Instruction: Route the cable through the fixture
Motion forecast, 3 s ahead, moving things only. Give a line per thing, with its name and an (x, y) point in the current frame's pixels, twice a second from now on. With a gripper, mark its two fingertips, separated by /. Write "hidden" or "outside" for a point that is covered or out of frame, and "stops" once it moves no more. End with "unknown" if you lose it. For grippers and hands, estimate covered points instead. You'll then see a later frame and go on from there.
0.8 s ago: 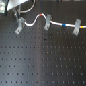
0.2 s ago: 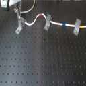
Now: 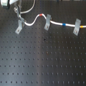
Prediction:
robot gripper: (18, 17)/(20, 16) (18, 15)/(19, 14) (17, 13)/(18, 12) (18, 14)/(19, 14) (19, 16)/(20, 15) (18, 18)/(20, 18) (18, 20)/(19, 19)

